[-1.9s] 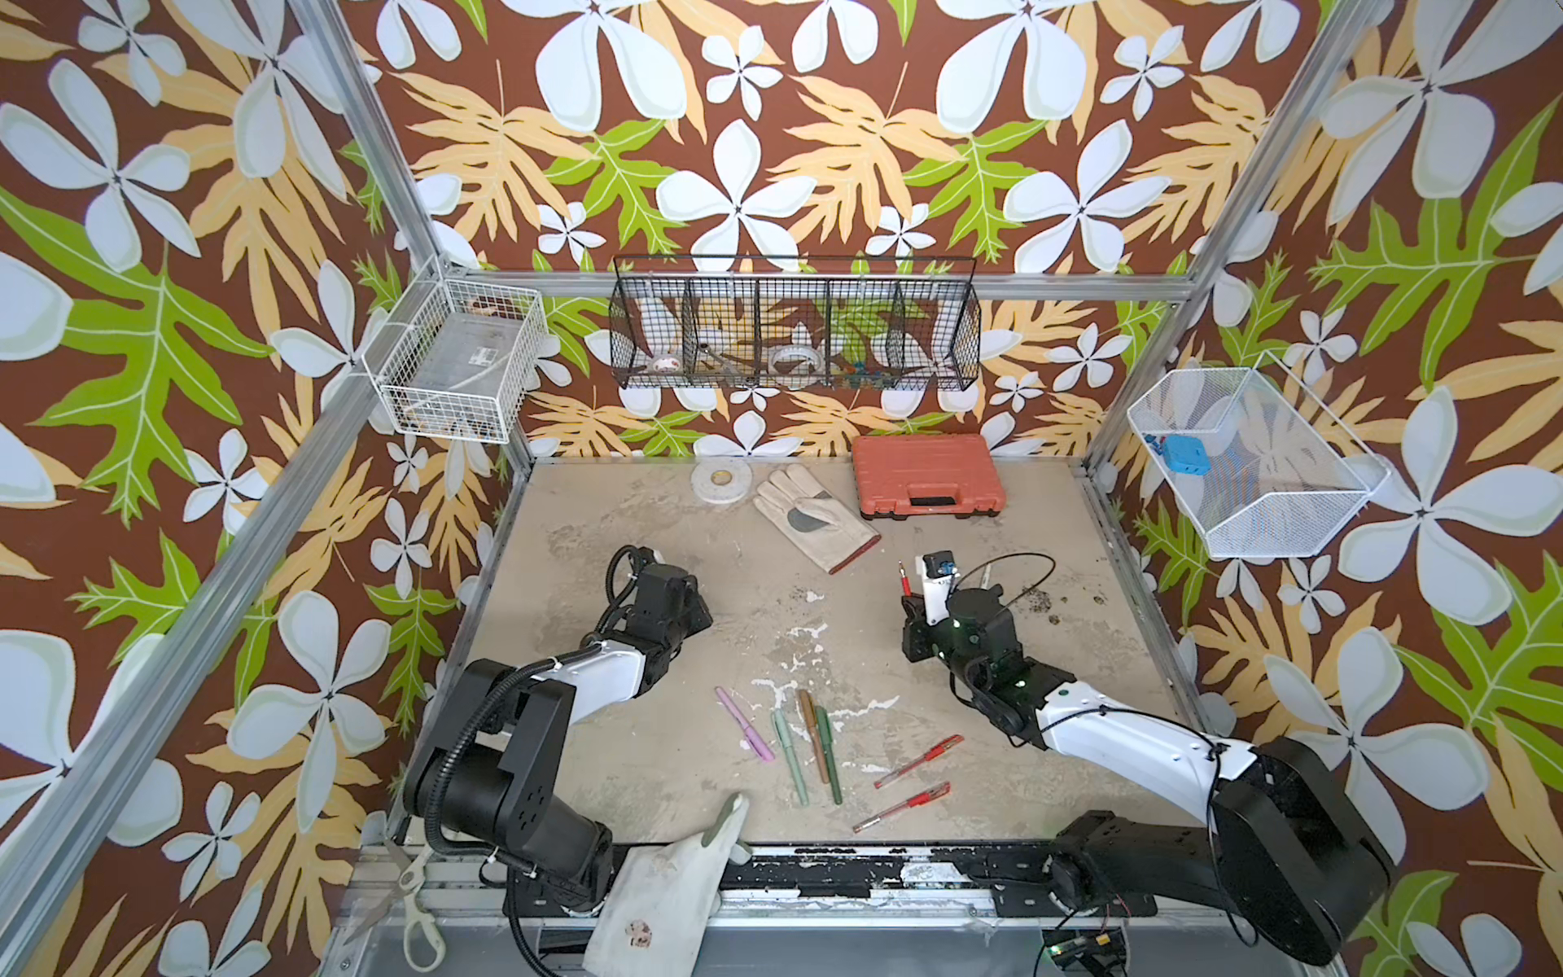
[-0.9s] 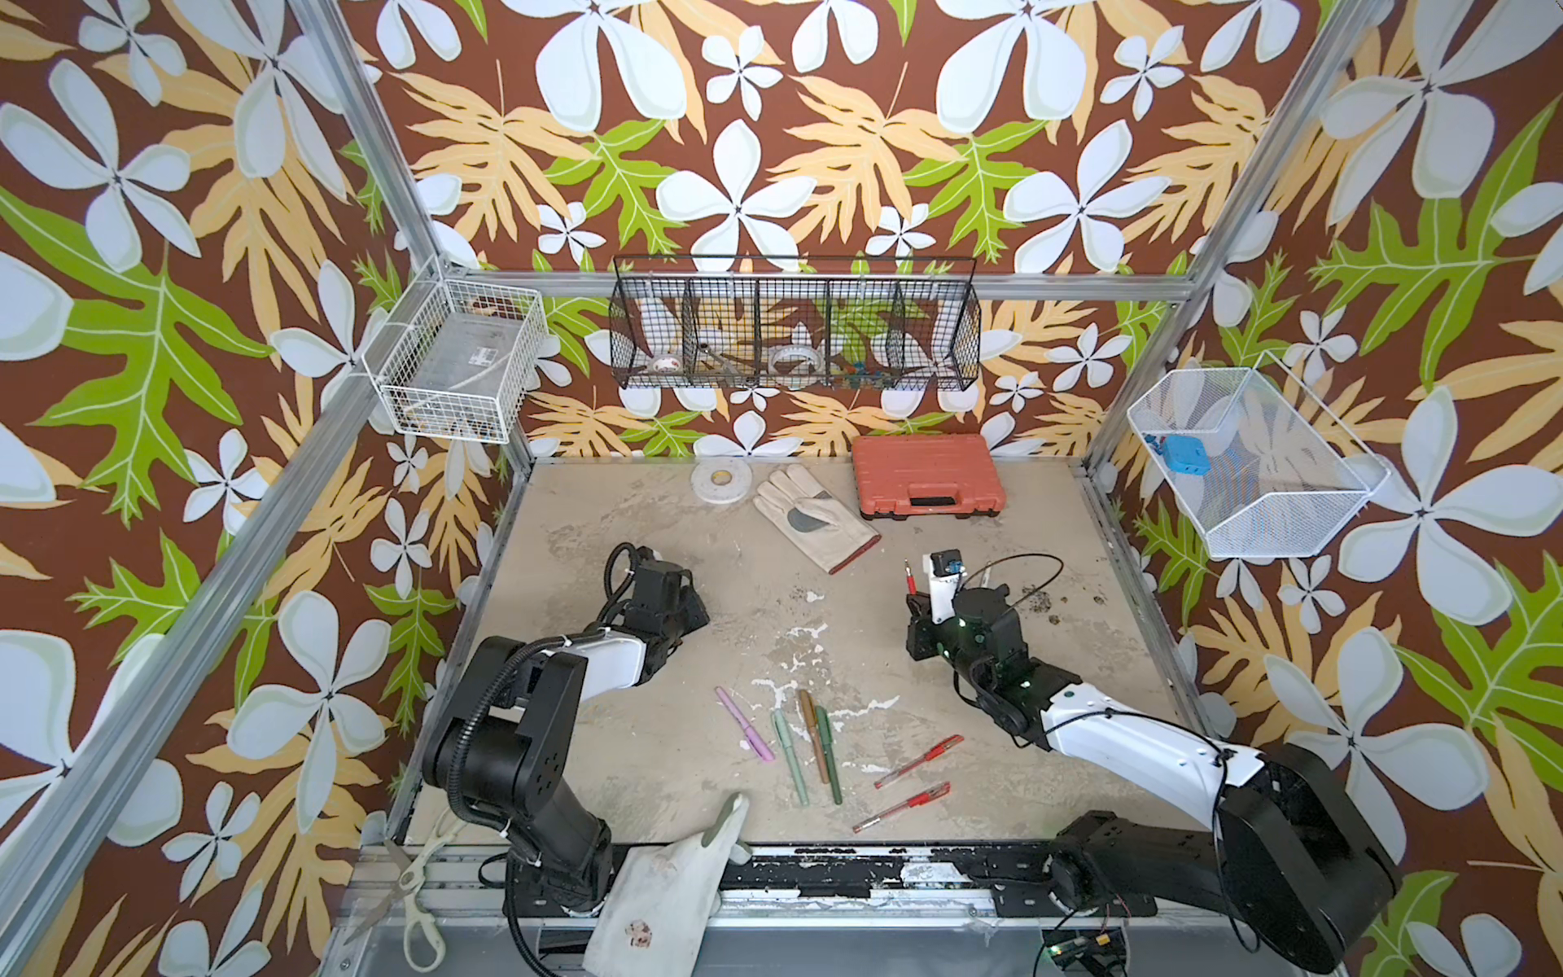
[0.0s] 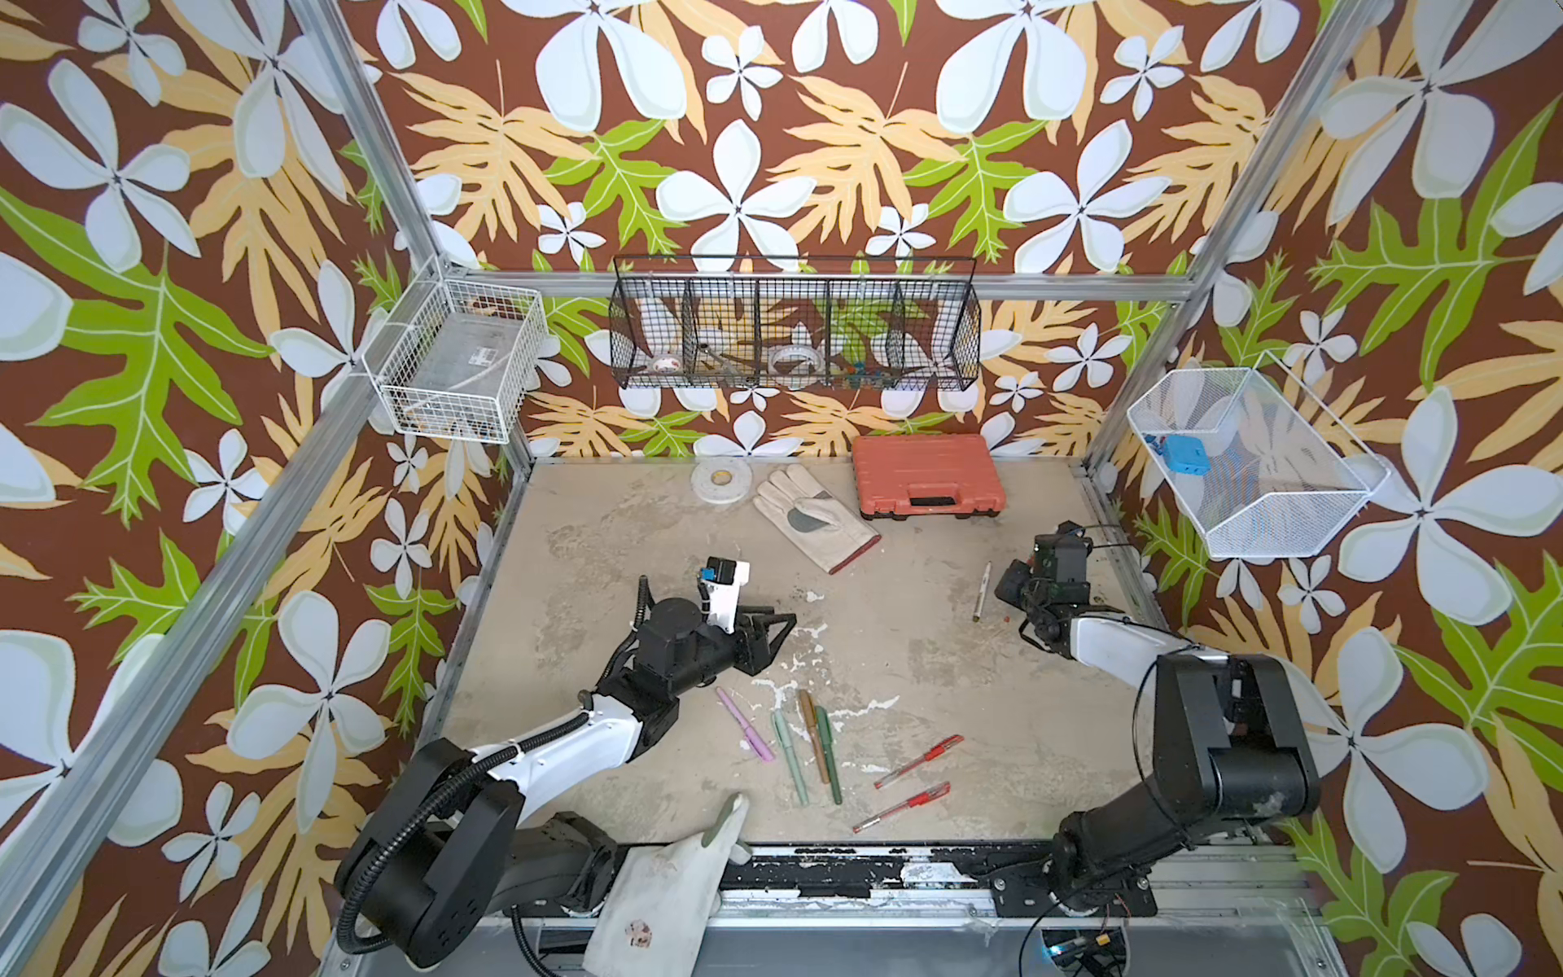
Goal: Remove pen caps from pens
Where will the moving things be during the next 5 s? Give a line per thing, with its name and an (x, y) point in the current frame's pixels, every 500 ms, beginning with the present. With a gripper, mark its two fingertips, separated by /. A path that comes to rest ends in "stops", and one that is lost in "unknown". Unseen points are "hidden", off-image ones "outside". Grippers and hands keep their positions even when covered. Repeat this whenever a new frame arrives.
dark green pen: (830, 755) (830, 755) (830, 755) (830, 755) (830, 755) (830, 755) (830, 755) (830, 755) (830, 755) hidden (861, 643)
dark green pen cap: (823, 725) (823, 725) (823, 725) (823, 725) (823, 725) (823, 725) (823, 725) (823, 725) hidden hidden (852, 615)
robot's left gripper: (775, 612)/(796, 620) (791, 619)/(809, 631) (790, 619)/(808, 631) (782, 611)/(801, 621) (767, 630)/(785, 633) (764, 642)/(784, 643) (769, 648)/(789, 649) (770, 649)/(789, 650) (770, 651)/(790, 652) (769, 648)/(788, 649) (765, 615)/(790, 614)
robot's right gripper: (1021, 576)/(1022, 577) (1015, 579)/(1017, 580) (1001, 576)/(1024, 587) (946, 550)/(978, 555) (879, 650)/(907, 641) (845, 749)/(868, 735) (835, 768)/(854, 756) (828, 768)/(843, 758) (832, 768)/(844, 759) (844, 752)/(850, 748) (865, 648)/(869, 647)

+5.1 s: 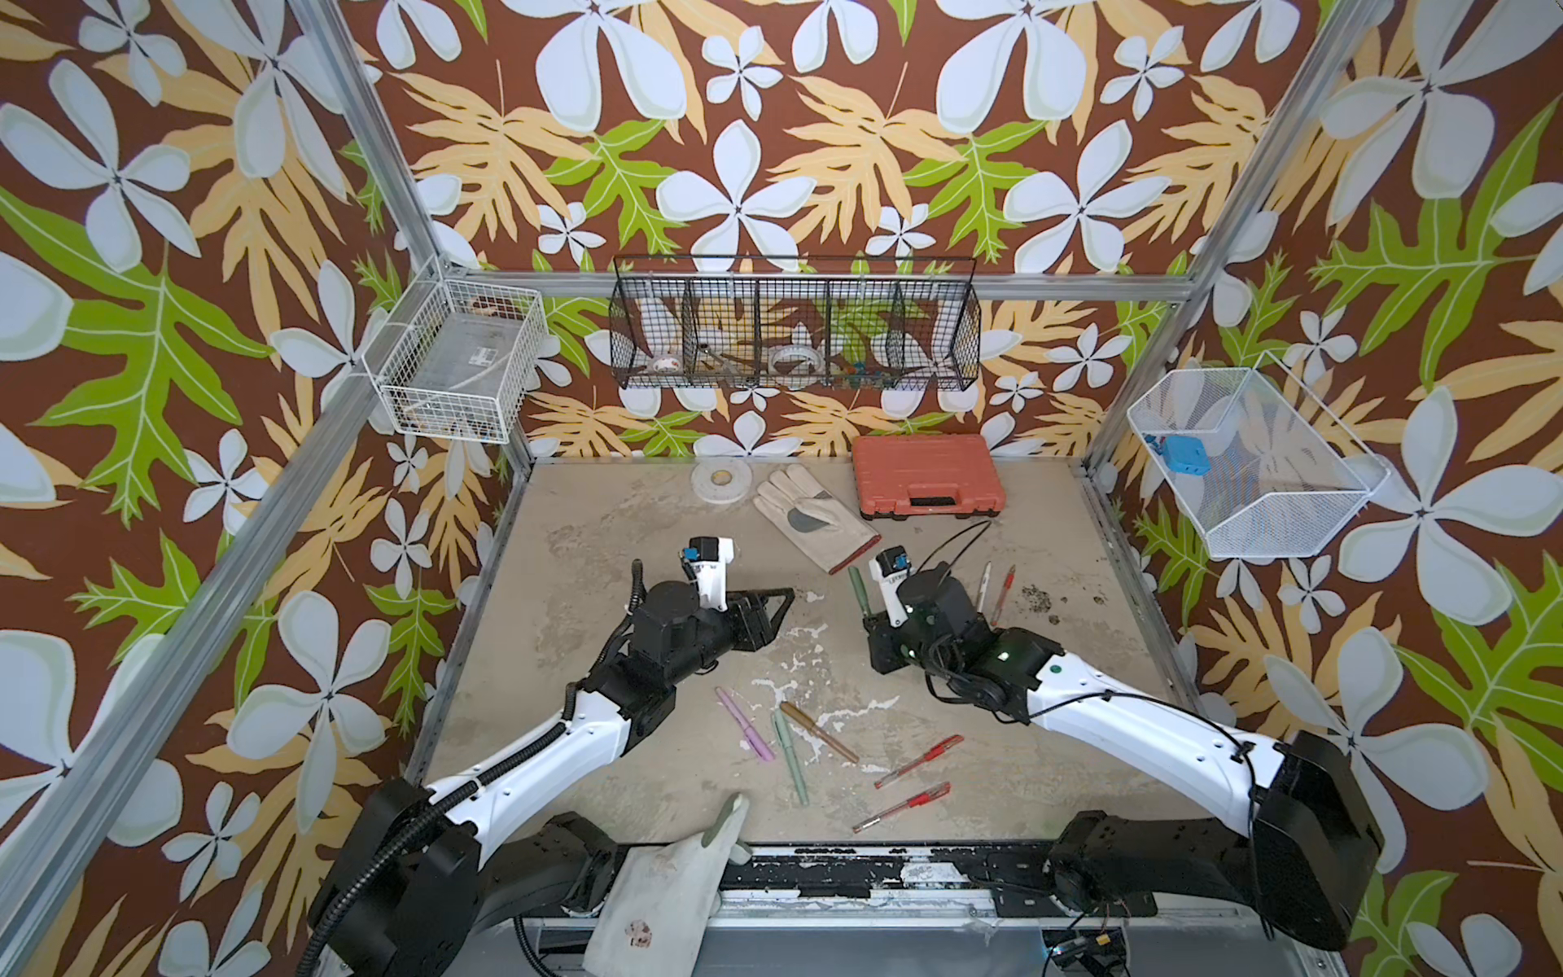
dark green pen: (867, 616) (839, 619) (820, 631) (811, 652) (809, 650) (811, 652) (806, 647) stops
dark green pen cap: (860, 586) (826, 591) (807, 605) (796, 628) (794, 626) (799, 630) (794, 628) stops
robot's left gripper: (769, 595)/(794, 594) (776, 593)/(795, 603) (782, 599)/(797, 611) (785, 603)/(795, 611) (793, 611)/(796, 614) (804, 621)/(807, 625) (802, 618)/(811, 633) (802, 617)/(811, 629) (805, 622)/(808, 625) stops
robot's right gripper: (868, 622)/(869, 621) (839, 617)/(840, 616) (819, 637)/(820, 635) (804, 654)/(805, 652) (800, 660)/(809, 639) (800, 664)/(804, 652) (801, 656)/(802, 653) (797, 658)/(798, 655) stops

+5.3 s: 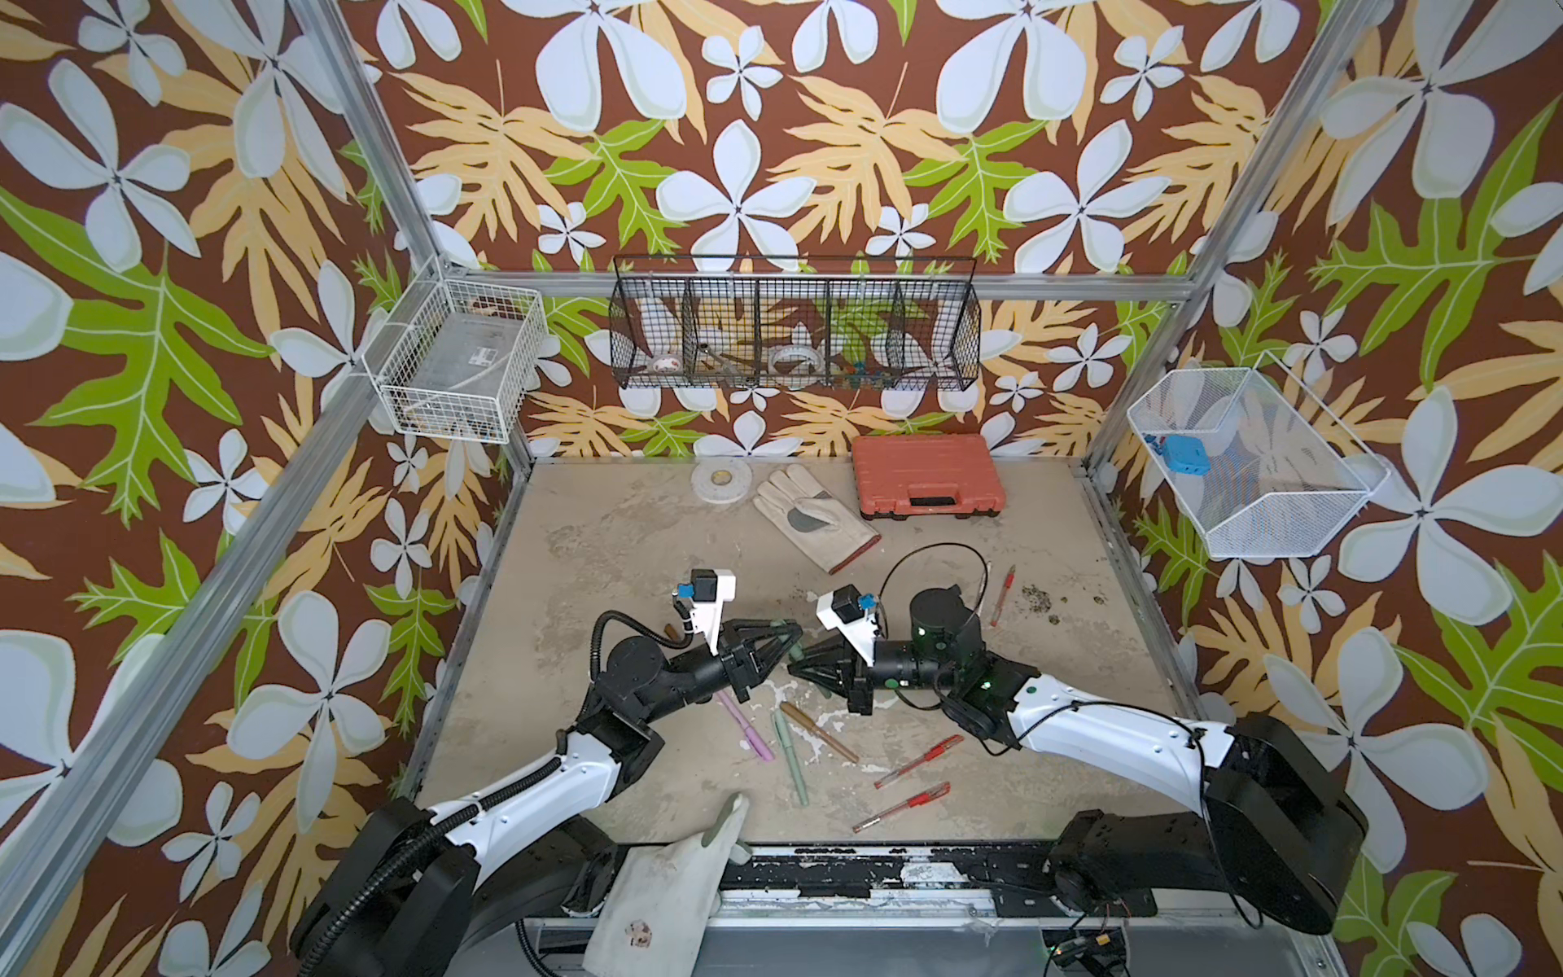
dark green pen: (796, 655) (795, 655) (792, 655) (789, 657) (783, 654) (779, 653) (775, 653) (773, 653) (794, 686) (820, 666) (846, 646)
dark green pen cap: (784, 635) (781, 635) (777, 636) (774, 637) (766, 635) (759, 634) (755, 634) (750, 633) (742, 607) (734, 591) hidden
robot's left gripper: (795, 624)/(798, 627) (792, 620)/(796, 623) (789, 622)/(792, 625) (785, 623)/(788, 626) (775, 621)/(777, 624) (767, 621)/(770, 623) (767, 625)/(770, 627) (756, 622)/(759, 624) (745, 594)/(748, 596) stops
robot's right gripper: (789, 670)/(789, 667) (789, 661)/(791, 658) (788, 666)/(789, 663) (786, 667)/(787, 665) (787, 658)/(788, 655) (771, 666)/(773, 663) (775, 671)/(776, 668) (768, 663)/(769, 660) (792, 702)/(792, 700) (812, 678)/(813, 675) (869, 622)/(871, 621)

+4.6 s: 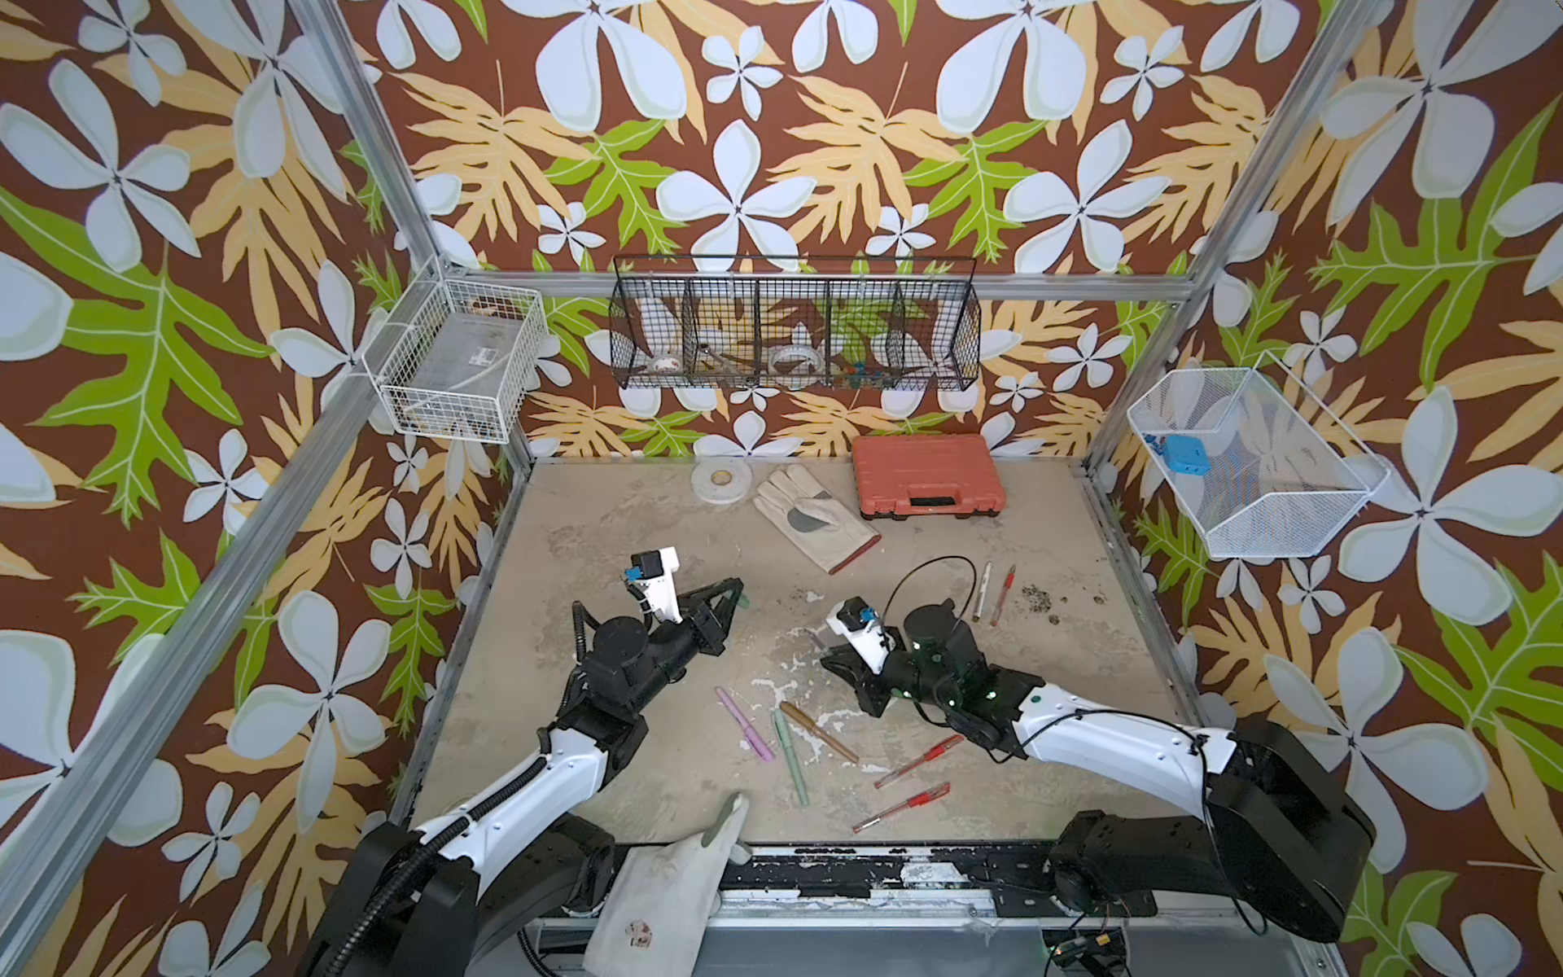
dark green pen: (825, 659) (851, 642) (878, 625) (904, 608) (940, 608) (1017, 591) (1018, 603) (1016, 606) hidden hidden (1016, 606)
robot's left gripper: (735, 582)/(740, 582) (736, 594)/(741, 592) (730, 602)/(736, 600) (722, 605)/(729, 603) (711, 607)/(735, 600) (737, 600)/(763, 600) (773, 603)/(796, 612) (772, 608)/(795, 618) (769, 607)/(792, 616) (768, 604)/(791, 609) (746, 627)/(770, 624)
robot's right gripper: (823, 661)/(825, 658) (878, 618)/(880, 617) (893, 613)/(896, 612) (899, 610)/(902, 610) (930, 608)/(932, 608) (1006, 587)/(1009, 588) (1028, 590)/(1030, 592) (1022, 595)/(1034, 602) (1015, 560)/(1030, 568) (958, 571)/(977, 573) (875, 612)/(891, 606)

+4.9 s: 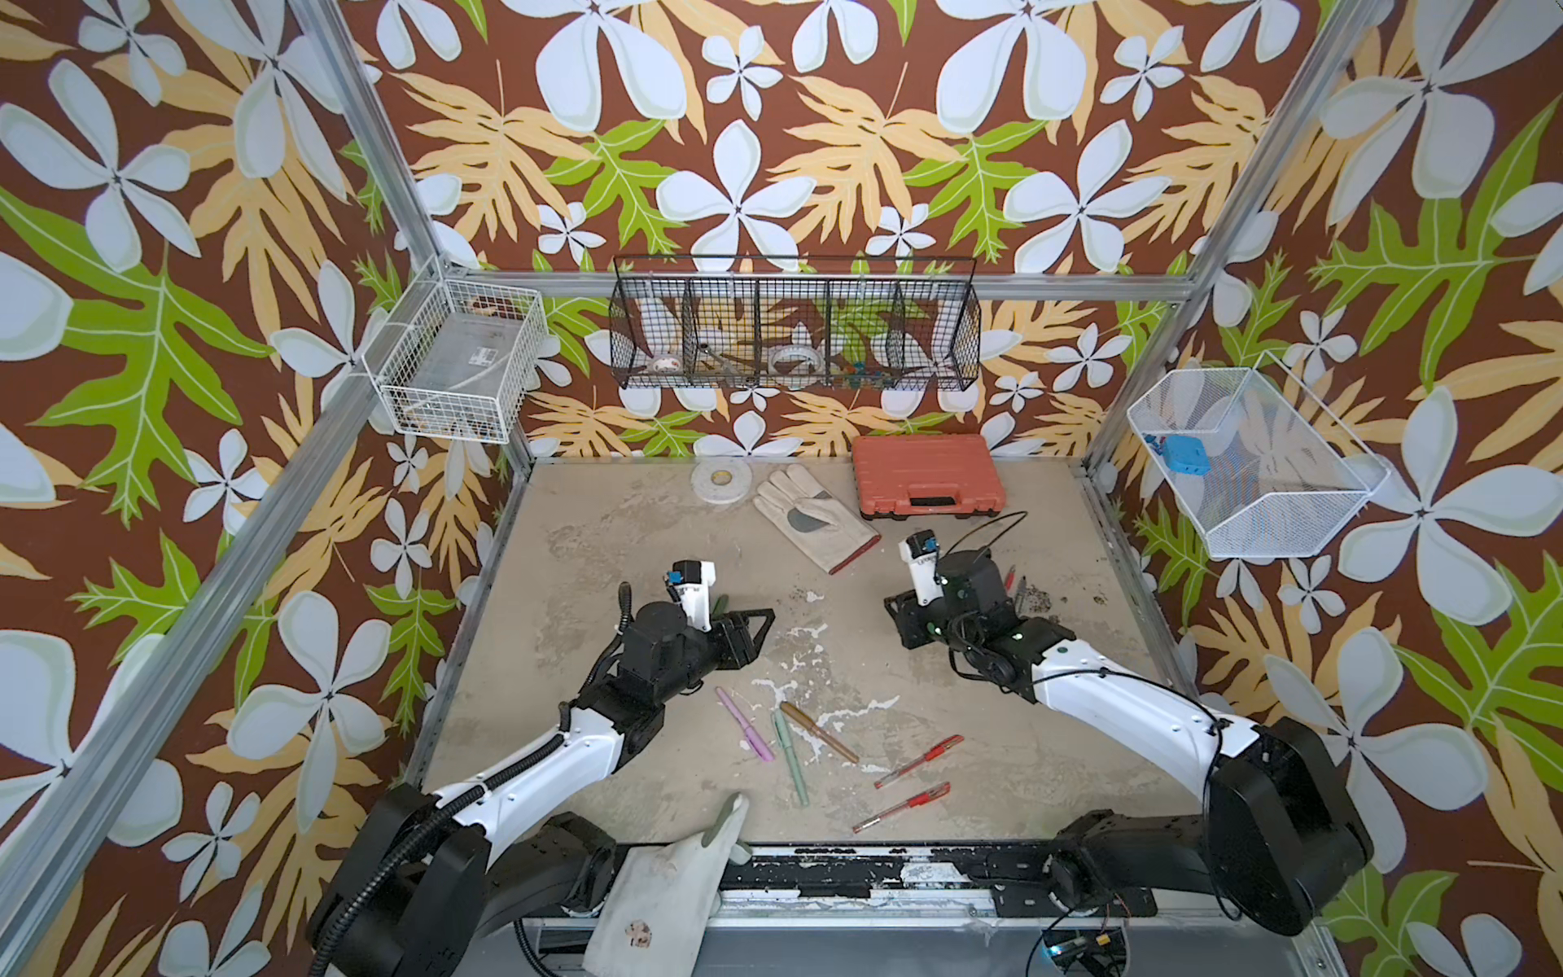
brown pen: (818, 733) (818, 733) (818, 733) (818, 733) (826, 721) (850, 681) (852, 601) (831, 630) (814, 653) (808, 662) (809, 667)
brown pen cap: (796, 716) (796, 716) (796, 716) (796, 716) (806, 703) (828, 659) (838, 574) (815, 603) (797, 627) (791, 637) (793, 642)
robot's left gripper: (749, 617)/(774, 615) (745, 660)/(768, 656) (761, 698)/(784, 696) (759, 700)/(783, 697) (759, 699)/(783, 696) (757, 670)/(782, 666) (766, 605)/(791, 604) (778, 611)/(799, 624) (789, 625)/(803, 638) (793, 630)/(799, 637) (797, 636)/(800, 640)
robot's right gripper: (887, 602)/(904, 597) (844, 696)/(857, 683) (832, 745)/(842, 731) (832, 753)/(840, 740) (830, 750)/(836, 741) (852, 701)/(854, 700) (856, 616)/(858, 615) (842, 649)/(843, 648) (823, 671)/(823, 670) (818, 681)/(819, 679) (814, 692)/(818, 673)

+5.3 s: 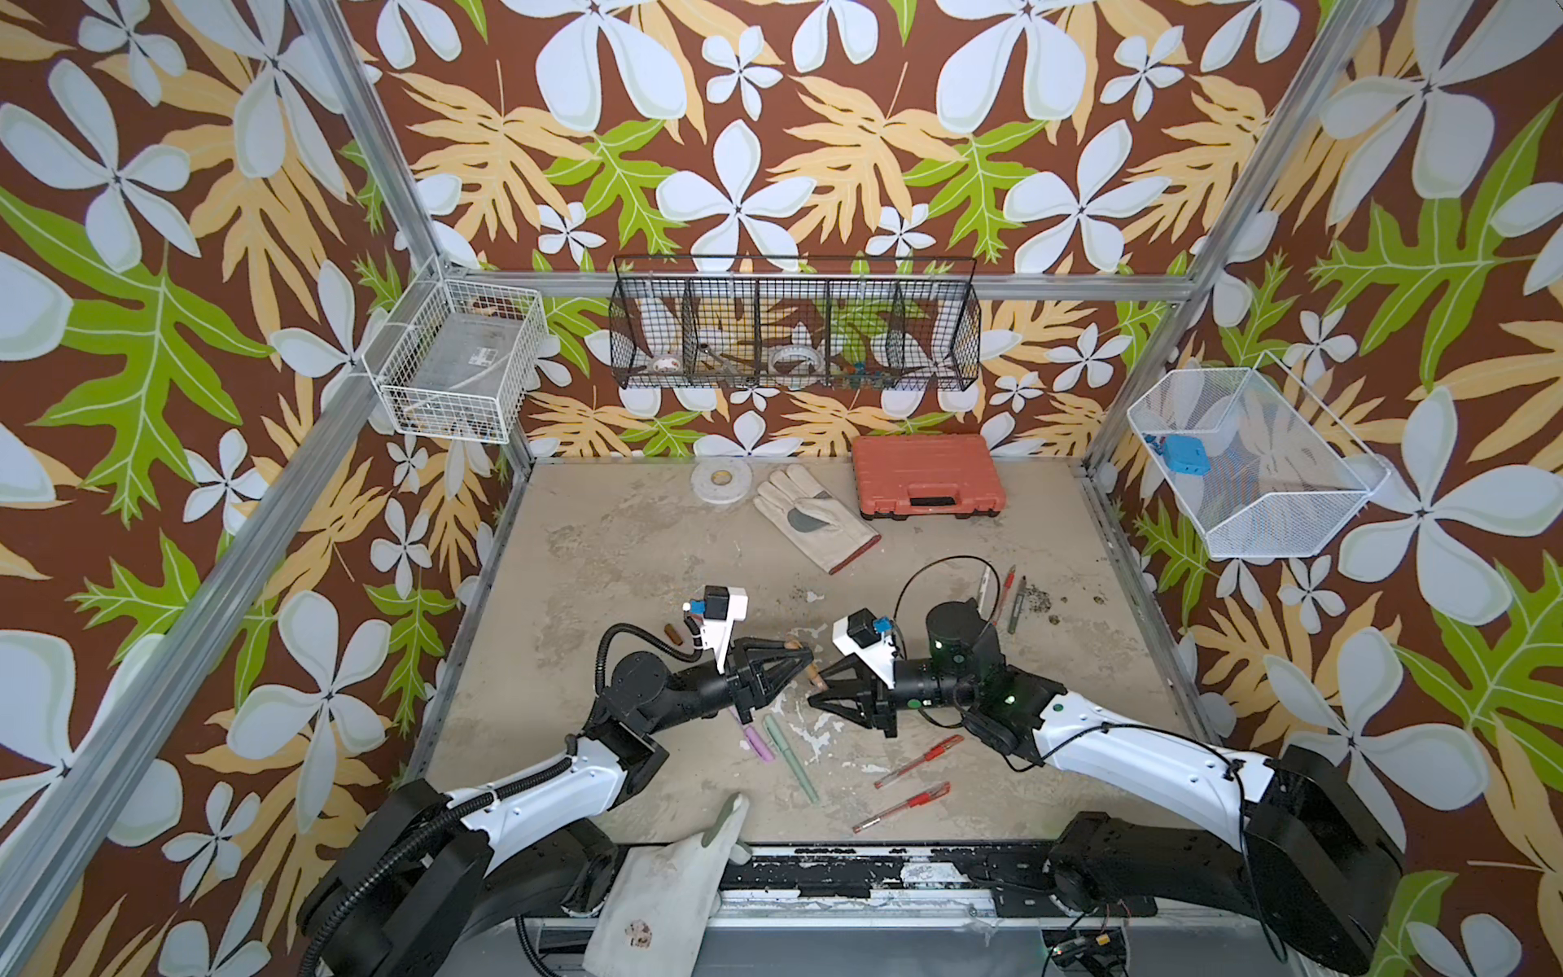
brown pen cap: (796, 650) (792, 647) (789, 646) (790, 651) (790, 653) (786, 649) (785, 653) (780, 644) (777, 635) (770, 617) (759, 591)
robot's left gripper: (808, 650)/(811, 654) (811, 652)/(813, 657) (799, 639)/(803, 642) (799, 641)/(802, 645) (799, 645)/(802, 649) (794, 639)/(796, 643) (792, 645)/(795, 648) (787, 636)/(789, 639) (784, 622)/(786, 624) (772, 607)/(774, 609) (748, 575)/(751, 576)
robot's right gripper: (809, 701)/(811, 684) (810, 696)/(810, 692) (796, 676)/(798, 673) (802, 682)/(804, 679) (801, 692)/(802, 689) (805, 678)/(807, 675) (803, 696)/(804, 693) (796, 689)/(796, 686) (801, 663)/(803, 660) (808, 687)/(808, 684) (834, 667)/(836, 664)

